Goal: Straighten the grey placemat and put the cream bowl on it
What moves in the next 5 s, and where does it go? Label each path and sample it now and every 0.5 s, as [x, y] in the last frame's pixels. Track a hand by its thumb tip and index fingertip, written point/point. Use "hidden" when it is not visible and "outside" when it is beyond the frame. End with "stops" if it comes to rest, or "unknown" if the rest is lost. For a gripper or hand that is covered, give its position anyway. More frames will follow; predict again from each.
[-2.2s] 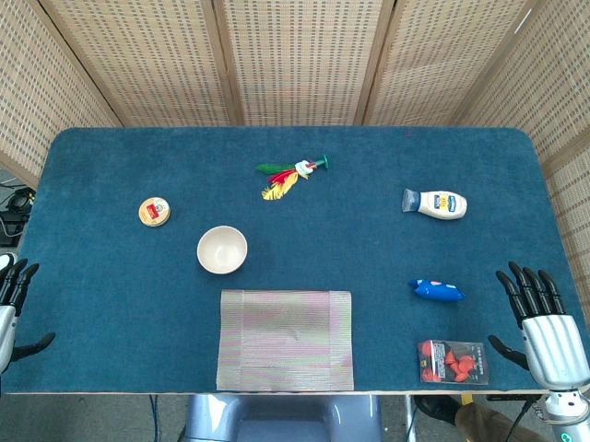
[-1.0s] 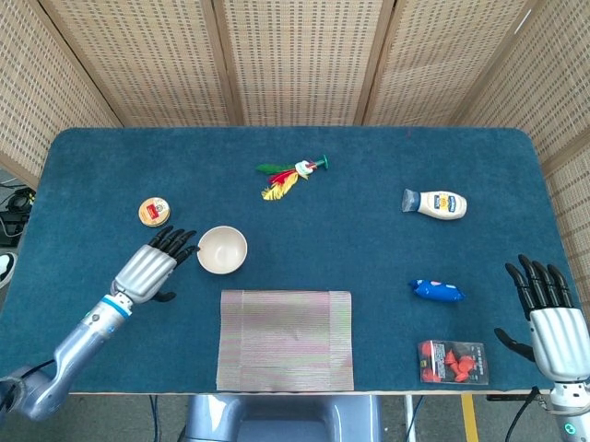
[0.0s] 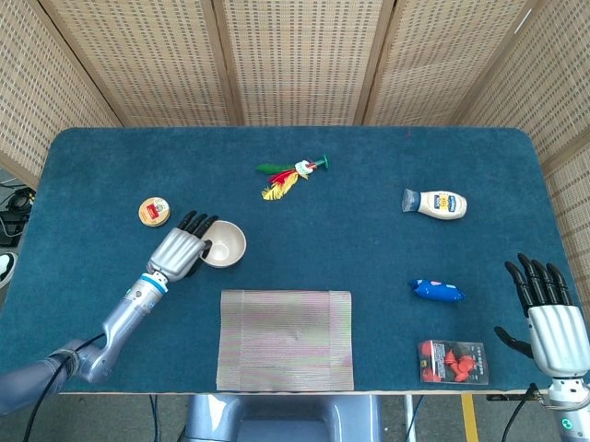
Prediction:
cream bowl: [221, 244] [146, 246] [120, 265] stops
left robot hand: [201, 261]/[205, 256] [130, 269]/[134, 253] [119, 301]/[131, 246] [165, 333]/[187, 302] [211, 370]/[231, 365] [219, 382]/[242, 374] [226, 380]/[247, 371] [232, 378]/[252, 370] [238, 377]/[251, 372] [245, 367]/[253, 363] [251, 327]/[258, 321]

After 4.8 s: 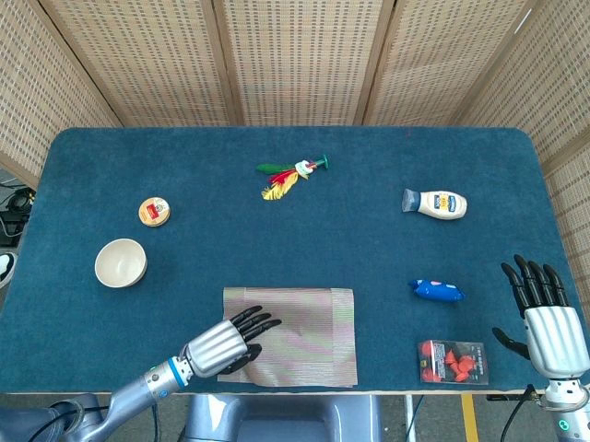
grey woven placemat: [289, 337] [285, 333] [272, 287] [254, 282] [252, 282] stops
left robot hand: [249, 359]/[255, 355] [255, 278]/[263, 270] [193, 214]/[195, 203] [163, 226]/[156, 171] [123, 243]/[112, 178] [77, 277]/[56, 208] [70, 295]/[51, 226] [72, 295]/[55, 227] stops
right robot hand: [493, 329]/[502, 264] [499, 325]/[509, 261] [496, 324]/[505, 260] [489, 327]/[493, 264] [449, 330]/[431, 272] [389, 341]/[352, 299] [343, 334]/[312, 318] [341, 321]/[317, 306] [329, 316]/[304, 302] [317, 320]/[294, 308] [309, 327]/[287, 314]

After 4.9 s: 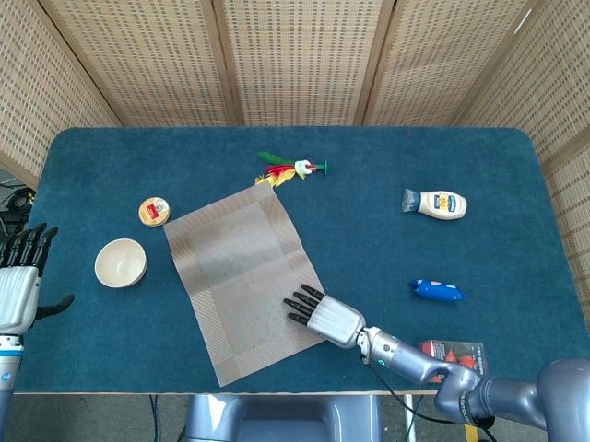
grey woven placemat: [251, 282] [244, 278] [246, 280] [266, 284] [304, 279] [320, 264] stops
left robot hand: [74, 296]/[57, 227] [74, 296]/[57, 227] [75, 297]/[59, 229] [76, 298]/[62, 230] [77, 298]/[62, 230] [76, 298]/[62, 229] [82, 298]/[70, 229] [110, 298]/[110, 233] [174, 294]/[197, 245] [205, 291]/[238, 254] [216, 292]/[249, 261]
right robot hand: [311, 328]/[288, 315] [304, 322]/[287, 311] [309, 324]/[298, 315] [336, 316]/[330, 309] [376, 277]/[360, 266] [377, 231]/[348, 213] [383, 221]/[352, 196] [426, 247]/[401, 202] [461, 309]/[461, 248] [473, 318]/[480, 254] [474, 316]/[481, 252]

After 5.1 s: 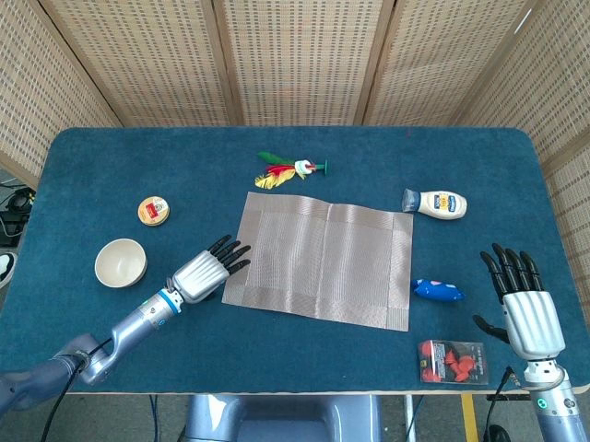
grey woven placemat: [321, 261] [321, 261] [326, 260] [327, 260] [328, 261] [329, 264] [327, 276] [317, 289] [303, 296] [299, 296] [297, 298]
left robot hand: [218, 293]/[250, 262] [229, 291]/[259, 265] [242, 287]/[265, 270] [245, 286]/[256, 277] [246, 286]/[255, 281] [254, 297]/[262, 291] [263, 332]/[272, 328] [249, 357]/[260, 354] [224, 350]/[234, 347] [216, 336]/[225, 332] [212, 342]/[230, 334]
right robot hand: [474, 316]/[481, 252] [474, 318]/[481, 253] [473, 320]/[480, 255] [472, 320]/[480, 256] [472, 321]/[480, 256] [471, 322]/[479, 258] [469, 323]/[476, 260] [466, 324]/[473, 261] [463, 326]/[467, 263] stops

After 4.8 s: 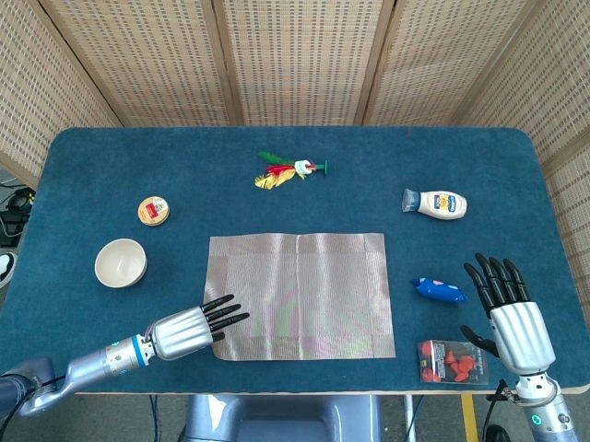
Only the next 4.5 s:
cream bowl: [121, 263] [121, 263] [121, 263] [121, 263] [122, 262] [124, 256] [201, 265] [264, 291] [288, 288] [292, 285]
left robot hand: [215, 341]/[224, 337] [209, 342]/[238, 331] [152, 308]/[174, 278] [113, 303]/[121, 273] [113, 287]/[114, 279] [114, 282]/[114, 276] [182, 291]/[186, 283] [244, 308]/[254, 298] [271, 299]/[282, 289] [252, 285]/[280, 244]
right robot hand: [462, 326]/[465, 264] [460, 328]/[463, 265] [459, 329]/[462, 267] [459, 330]/[462, 267] [460, 329]/[463, 266] [461, 329]/[464, 266] [462, 329]/[467, 265] [465, 327]/[472, 263] stops

